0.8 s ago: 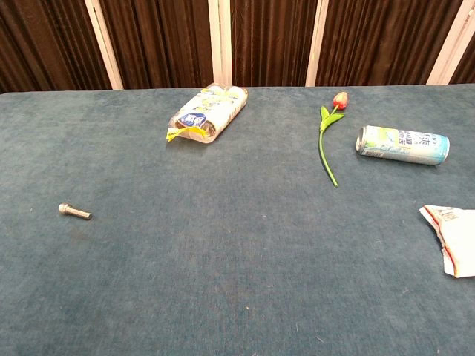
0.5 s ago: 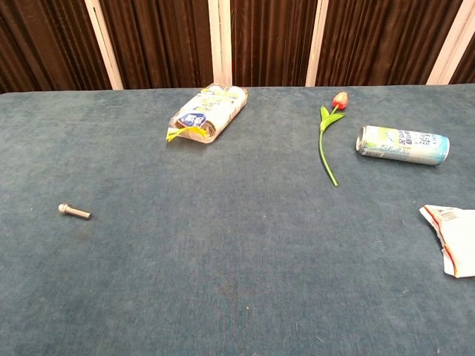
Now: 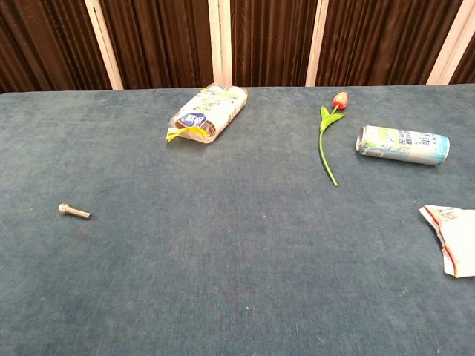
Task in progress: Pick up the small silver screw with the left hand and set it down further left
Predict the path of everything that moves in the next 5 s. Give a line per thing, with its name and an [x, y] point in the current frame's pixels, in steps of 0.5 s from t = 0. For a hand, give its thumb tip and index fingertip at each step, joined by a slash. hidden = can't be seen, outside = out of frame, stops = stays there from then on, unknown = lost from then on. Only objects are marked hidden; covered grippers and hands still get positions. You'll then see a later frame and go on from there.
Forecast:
small silver screw: [74, 211] [74, 211] [74, 211] [74, 211] [74, 211] [74, 211] [74, 212] [70, 214] [65, 218] stops
left robot hand: outside outside outside [10, 187]/[38, 147] [36, 213]/[79, 181] [56, 224]/[89, 199] [67, 227]/[89, 210] [71, 229]/[86, 217] [69, 230]/[79, 219] [73, 230]/[83, 221] [75, 230]/[83, 222]

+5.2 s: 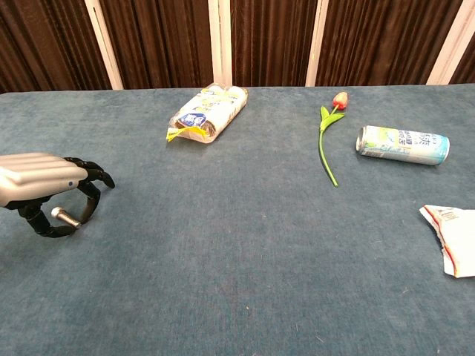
small silver screw: [65, 217] [63, 216] [61, 197] [63, 186] [47, 187] [41, 196] [28, 205] [22, 216] [16, 222] [10, 223] [9, 223]
left robot hand: [75, 229]/[82, 222] [73, 226]/[78, 220] [68, 205]/[73, 198] [67, 186]/[70, 178] [47, 180]/[50, 174] [40, 189]/[42, 183] [26, 197]/[28, 191] [20, 212]/[23, 205] [12, 218]/[15, 210] [2, 220]/[5, 207] outside

